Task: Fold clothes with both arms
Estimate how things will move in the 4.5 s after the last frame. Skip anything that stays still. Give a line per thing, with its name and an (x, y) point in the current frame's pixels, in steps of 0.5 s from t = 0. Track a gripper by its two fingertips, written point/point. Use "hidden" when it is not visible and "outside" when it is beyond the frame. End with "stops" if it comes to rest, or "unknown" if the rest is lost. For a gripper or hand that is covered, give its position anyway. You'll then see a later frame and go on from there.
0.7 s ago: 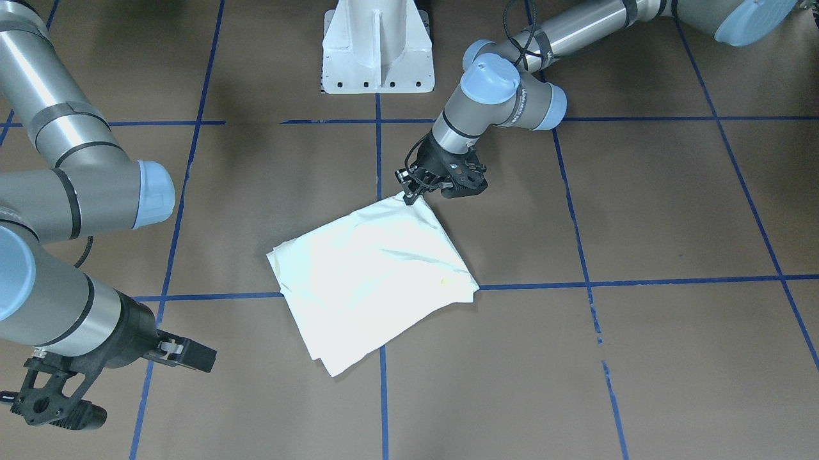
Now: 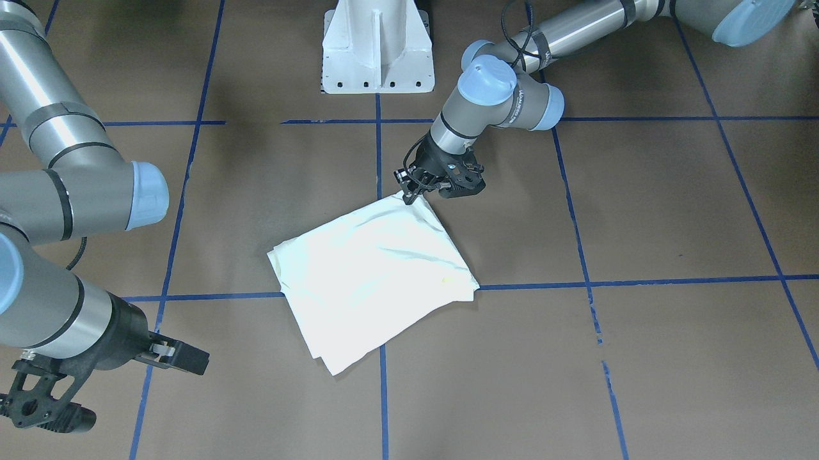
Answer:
robot's left gripper: (405, 203)/(405, 203) (428, 193)/(407, 193) (528, 193)/(481, 189) (678, 213)/(625, 205) outside/(796, 201) outside outside outside stops
robot's right gripper: (203, 366)/(148, 352) (153, 351)/(99, 341) (47, 309)/outside outside outside outside outside outside stops

